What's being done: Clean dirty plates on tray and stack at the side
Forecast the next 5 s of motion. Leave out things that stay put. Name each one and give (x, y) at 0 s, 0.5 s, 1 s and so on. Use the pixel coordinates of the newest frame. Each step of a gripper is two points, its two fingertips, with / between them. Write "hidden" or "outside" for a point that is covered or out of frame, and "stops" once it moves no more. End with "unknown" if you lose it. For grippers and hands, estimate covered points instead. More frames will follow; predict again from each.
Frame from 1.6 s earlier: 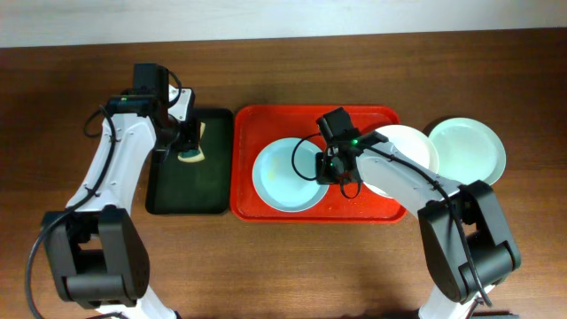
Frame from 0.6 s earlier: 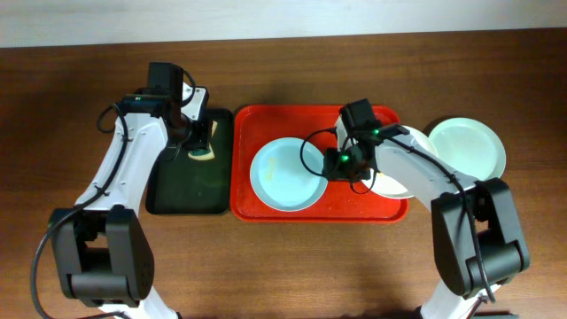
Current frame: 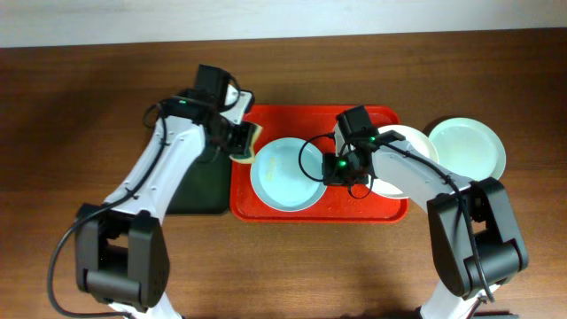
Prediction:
green and yellow sponge: (246, 144) (262, 155) (278, 166) (279, 155) (280, 158) (285, 175) (279, 172) (271, 166) (267, 167) (268, 172) (275, 173)
robot's left gripper: (247, 141)/(247, 141) (268, 161)/(268, 161) (278, 162)/(278, 162) (283, 151)/(283, 151) (273, 161)/(273, 161) (284, 176)/(284, 176) (276, 153)/(276, 153) (274, 162)/(274, 162) (268, 160)/(268, 160) (279, 170)/(279, 170) (279, 163)/(279, 163)

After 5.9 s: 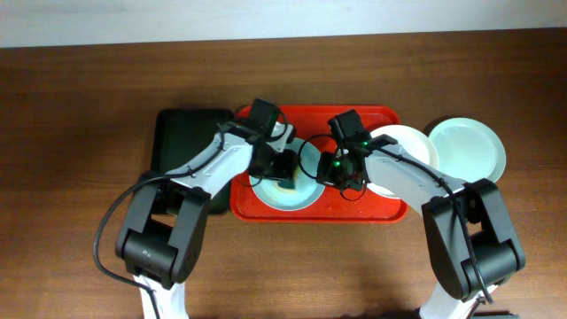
green and yellow sponge: (287, 174) (238, 157) (189, 141) (199, 136) (219, 143) (210, 146) (194, 149) (178, 151) stops
robot's left gripper: (293, 172)/(293, 172) (237, 138)/(237, 138) (176, 135)/(176, 135) (197, 133)/(197, 133) (227, 141)/(227, 141) (204, 146)/(204, 146) (172, 149)/(172, 149) (172, 149)/(172, 149) (167, 149)/(183, 146) (115, 101)/(160, 91) (116, 101)/(161, 92)

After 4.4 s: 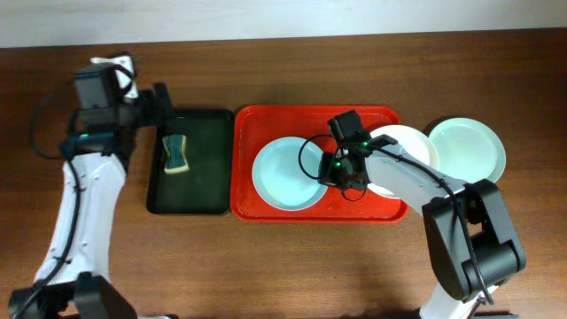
light blue plate: (290, 174) (289, 173) (261, 164) (233, 156) (205, 147) (205, 148) (205, 150) (205, 151) (206, 151) (215, 146) (244, 137)
robot's right gripper: (328, 180)/(328, 180) (328, 177)/(328, 177) (322, 144)/(322, 144) (268, 143)/(268, 143) (249, 142)/(249, 141) (232, 142)/(232, 142) (233, 141)/(233, 141) (230, 140)/(230, 140) (231, 139)/(231, 139) (234, 137)/(234, 137) (266, 135)/(266, 135)

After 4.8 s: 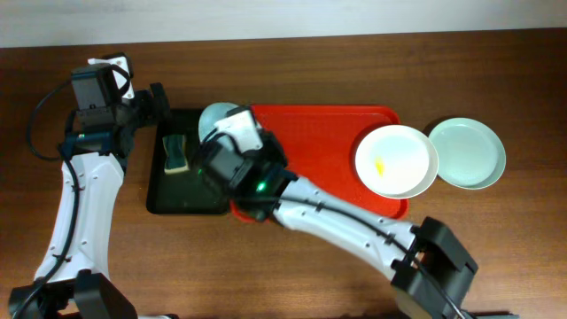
light blue plate: (229, 139) (265, 134) (368, 123) (461, 153) (483, 162) (475, 161) (475, 161) stops
robot's right gripper: (265, 132)/(265, 132) (299, 138)/(299, 138) (424, 135)/(425, 135) (508, 183)/(508, 183) (517, 188)/(517, 189) (510, 181)/(510, 181) (517, 180)/(517, 180) (498, 177)/(519, 198) (481, 177)/(507, 195) (518, 203)/(518, 203) (502, 196)/(504, 198)

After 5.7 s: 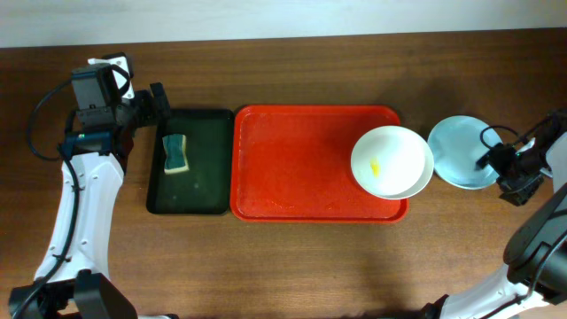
white plate with yellow stain: (392, 162) (392, 162) (392, 162) (392, 162) (392, 162) (392, 162) (377, 162) (329, 162) (296, 163) stops
robot's right gripper: (474, 169)/(499, 195) (445, 159)/(460, 171) (425, 164)/(440, 166) (431, 164)/(442, 165) (432, 164)/(440, 165) (430, 161)/(438, 162) (422, 163)/(422, 163) (355, 175)/(355, 175) (325, 175)/(336, 182) (339, 149)/(374, 159) (338, 148)/(363, 151)

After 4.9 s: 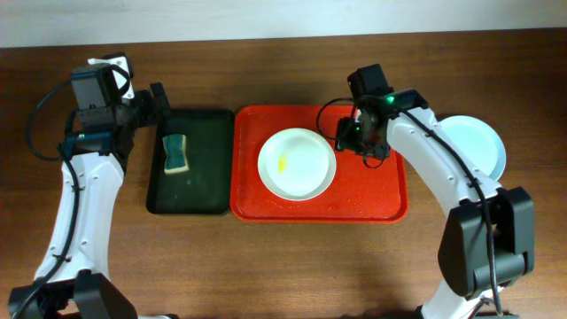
green and yellow sponge: (175, 153) (175, 153) (175, 153) (175, 153) (175, 153) (175, 154) (175, 155) (177, 155) (184, 154) (190, 153) (196, 152)
robot's left gripper: (116, 101)/(161, 92) (116, 101)/(161, 92) (142, 138)/(175, 131) (164, 160)/(185, 158) (167, 142)/(181, 141) (169, 151)/(182, 149) (171, 155)/(183, 154) (178, 155)/(178, 155) (179, 141)/(179, 141) (197, 152)/(197, 152) (196, 152)/(196, 152)
robot's right gripper: (340, 146)/(366, 151) (332, 162)/(346, 162) (322, 166)/(339, 165) (322, 166)/(340, 165) (324, 167)/(341, 165) (324, 167)/(341, 165) (324, 167)/(341, 165) (317, 167)/(349, 165) (317, 167)/(352, 164) (321, 164)/(349, 163) (350, 147)/(357, 149)

